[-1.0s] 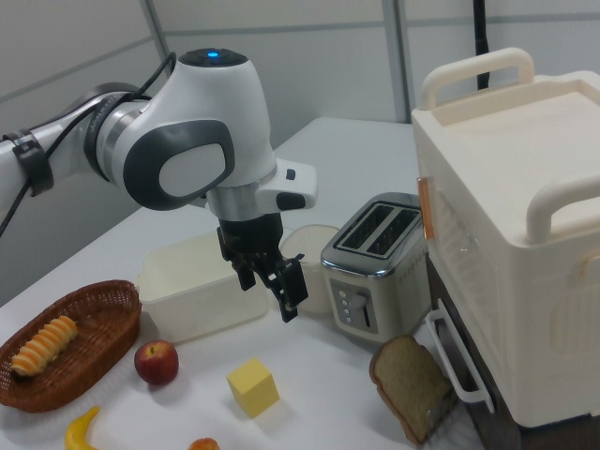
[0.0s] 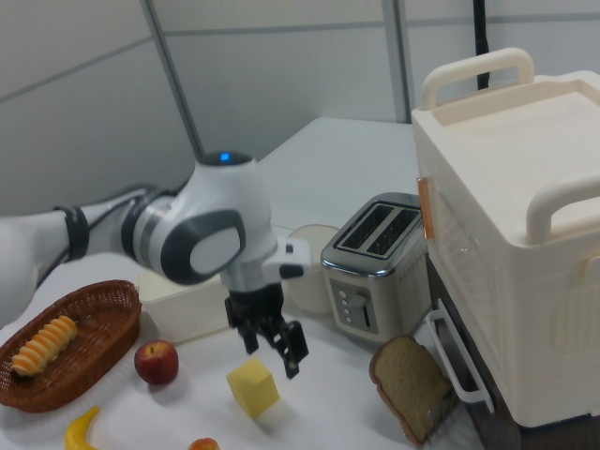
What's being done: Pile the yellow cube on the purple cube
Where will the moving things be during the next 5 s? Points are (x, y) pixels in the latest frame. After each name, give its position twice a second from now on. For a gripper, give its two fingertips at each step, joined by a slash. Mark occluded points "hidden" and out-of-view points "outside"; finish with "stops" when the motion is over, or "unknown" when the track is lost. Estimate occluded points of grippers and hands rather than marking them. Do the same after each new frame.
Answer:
yellow cube: (253, 387) (253, 387) (253, 388) (258, 387) (277, 378) hidden hidden hidden hidden hidden hidden
gripper: (293, 373)/(256, 351) (263, 378)/(230, 359) (256, 392)/(228, 373) (263, 399)/(242, 385) (293, 395)/(274, 381) outside/(365, 447) outside outside outside outside outside

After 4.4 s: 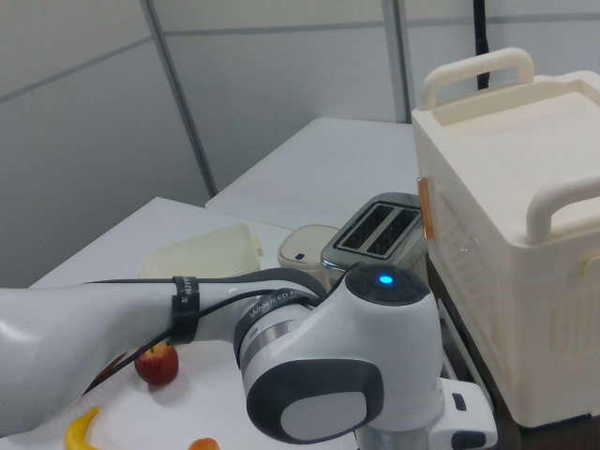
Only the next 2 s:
gripper: outside outside outside outside (369, 392)/(322, 361)

